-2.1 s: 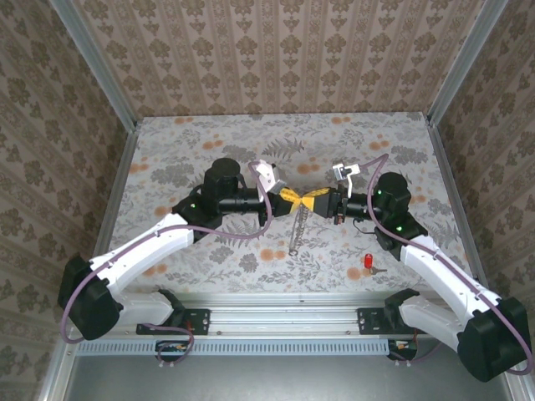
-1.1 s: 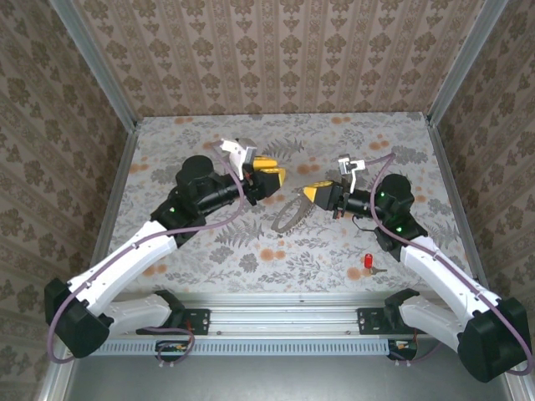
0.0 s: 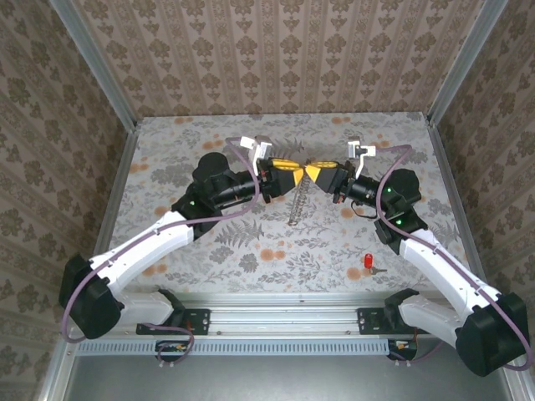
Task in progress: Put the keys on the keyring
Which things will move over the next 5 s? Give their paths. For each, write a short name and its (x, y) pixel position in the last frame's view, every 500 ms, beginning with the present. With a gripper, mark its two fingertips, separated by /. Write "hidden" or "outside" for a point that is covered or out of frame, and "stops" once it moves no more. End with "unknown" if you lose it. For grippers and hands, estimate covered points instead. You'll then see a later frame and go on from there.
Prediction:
metal keyring holder with rings: (300, 194) (299, 194) (300, 198) (300, 205) (301, 213) (301, 215) (301, 217) (302, 214) (302, 210) (302, 208) (302, 206)
robot's left gripper: (298, 167)/(302, 172) (301, 169)/(304, 172) (303, 170)/(303, 170) (298, 183)/(298, 184) (302, 192)/(302, 192) (303, 195)/(303, 196) (304, 195)/(304, 196) (303, 191)/(304, 194) (288, 169)/(293, 176) (300, 178)/(305, 184) (305, 180)/(308, 185)
robot's right gripper: (308, 168)/(308, 167) (307, 167)/(307, 167) (309, 165)/(309, 165) (324, 173)/(328, 169) (313, 193)/(316, 188) (308, 197)/(309, 193) (305, 199)/(306, 196) (306, 195)/(306, 195) (306, 192)/(306, 192) (307, 188)/(307, 188) (307, 187)/(307, 187)

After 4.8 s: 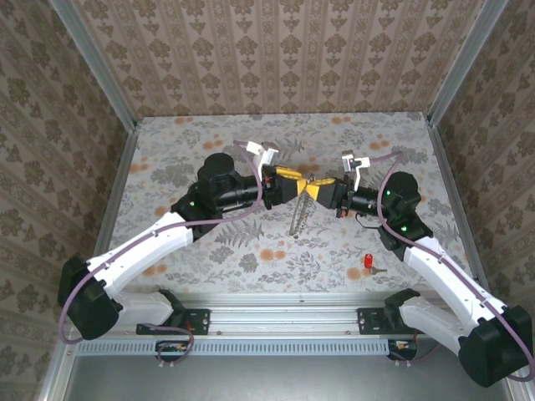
robot's left gripper: (301, 177)/(305, 183) (304, 181)/(308, 187) (301, 181)/(305, 187) (301, 181)/(304, 186) (303, 181)/(306, 186) (303, 182)/(305, 185) (302, 181)/(304, 183) (303, 183)/(305, 186) (305, 183)/(305, 183) (303, 185)/(303, 186) (304, 197)/(304, 197)
robot's right gripper: (307, 187)/(307, 187) (307, 186)/(307, 186) (308, 185)/(308, 185) (308, 185)/(308, 185) (308, 185)/(308, 185) (308, 185)/(308, 185) (308, 185)/(308, 185) (308, 185)/(308, 185) (309, 185)/(309, 185) (324, 177)/(331, 176) (342, 185)/(351, 190)

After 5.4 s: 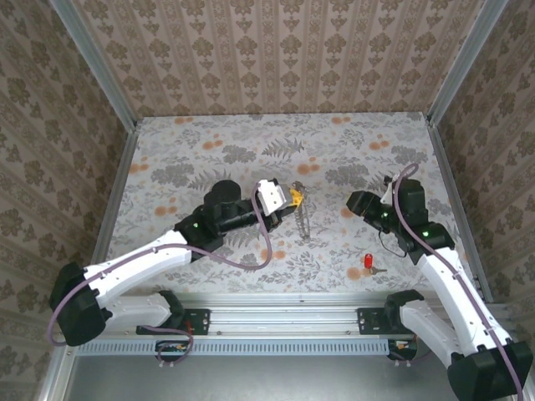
metal keyring holder with rings: (301, 210) (301, 217) (299, 218) (298, 215) (299, 215) (292, 215) (290, 218) stops
key with red tag: (372, 265) (372, 265) (372, 265) (349, 259) (331, 249) stops
robot's left gripper: (301, 197)/(301, 198) (297, 202)/(297, 202) (298, 200)/(298, 200) (298, 200)/(298, 200) (294, 197)/(294, 198) (287, 198)/(287, 199) (286, 201)/(287, 202) stops
robot's right gripper: (350, 200)/(362, 208) (367, 232)/(384, 249) (367, 249)/(378, 264) (345, 244)/(355, 258) (330, 220)/(340, 231) (335, 238)/(348, 244) (330, 247)/(342, 249) (326, 248)/(338, 250) stops

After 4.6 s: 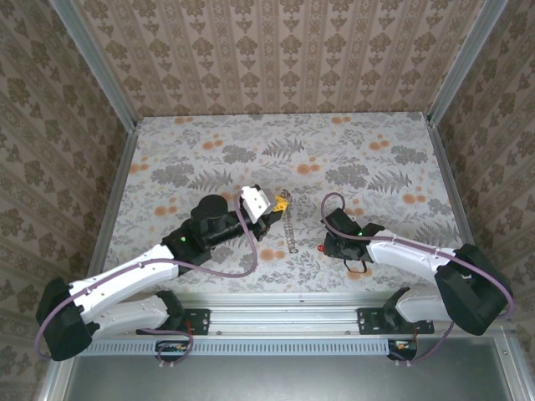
key with red tag: (329, 248) (330, 248) hidden (329, 245) (329, 245) (329, 245) (329, 245) (329, 244) (328, 243) (328, 231) (326, 208)
robot's right gripper: (330, 247)/(338, 249) (331, 247)/(335, 248) (333, 244)/(334, 244) (332, 240)/(333, 240) (333, 241)/(341, 244) (326, 232)/(336, 234) (327, 238)/(336, 238) (328, 237)/(333, 237) (330, 236)/(333, 237) (331, 229)/(331, 229) (327, 192)/(328, 192)

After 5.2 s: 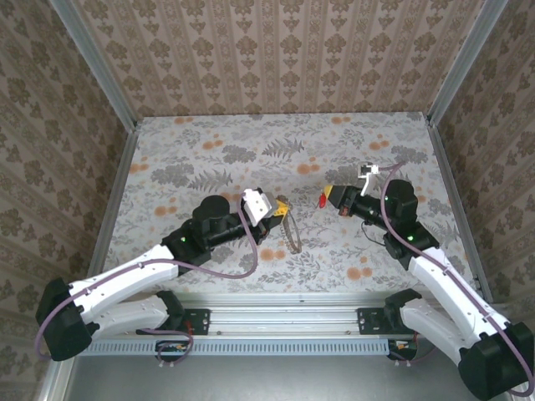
metal keyring holder with rings: (289, 224) (293, 229) (295, 229) (296, 229) (297, 229) (296, 228) (296, 228) (295, 227) (298, 229) (301, 226) (298, 221)
key with red tag: (324, 198) (318, 206) (309, 218) (304, 217) (301, 217) (300, 216) (301, 214) stops
robot's left gripper: (286, 208)/(287, 209) (289, 213)/(289, 214) (291, 215)/(292, 215) (293, 214)/(293, 214) (295, 211)/(295, 211) (296, 211)/(296, 212) (296, 212)/(296, 212) (296, 210)/(296, 211) (296, 210)/(296, 211) (297, 209)/(297, 210) (298, 205)/(299, 205)
robot's right gripper: (325, 188)/(326, 188) (319, 196)/(319, 196) (309, 211)/(309, 211) (302, 212)/(302, 211) (300, 209)/(300, 209) (304, 209)/(304, 208) (303, 206)/(303, 206) (302, 205)/(302, 204) (306, 203)/(306, 203) (305, 208)/(305, 208) (314, 205)/(318, 203)

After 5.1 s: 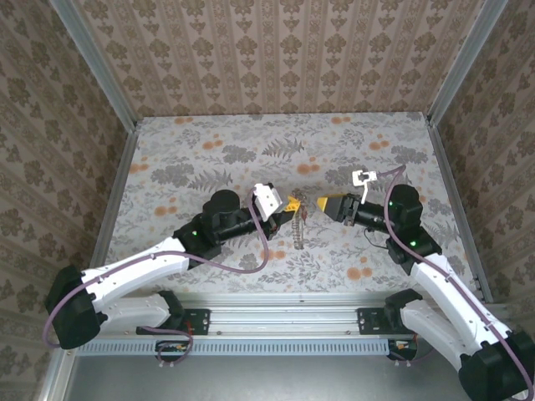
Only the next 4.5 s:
key with red tag: (304, 213) (305, 211) (306, 210) (306, 209) (306, 207) (307, 206) (307, 206) (307, 204) stops
robot's left gripper: (298, 204)/(299, 205) (299, 202)/(299, 203) (299, 201)/(300, 202) (299, 199)/(299, 200) (299, 197)/(299, 198) (300, 197)/(301, 198) (300, 197)/(301, 197) (299, 196)/(299, 196) (301, 194)/(301, 194) (303, 193)/(303, 193)
robot's right gripper: (318, 201)/(322, 199) (310, 205)/(313, 202) (311, 209)/(313, 208) (311, 199)/(313, 197) (308, 197)/(310, 194) (304, 199)/(305, 197) (306, 199)/(306, 199) (306, 198)/(306, 198) (306, 195)/(306, 195) (306, 193)/(307, 192)

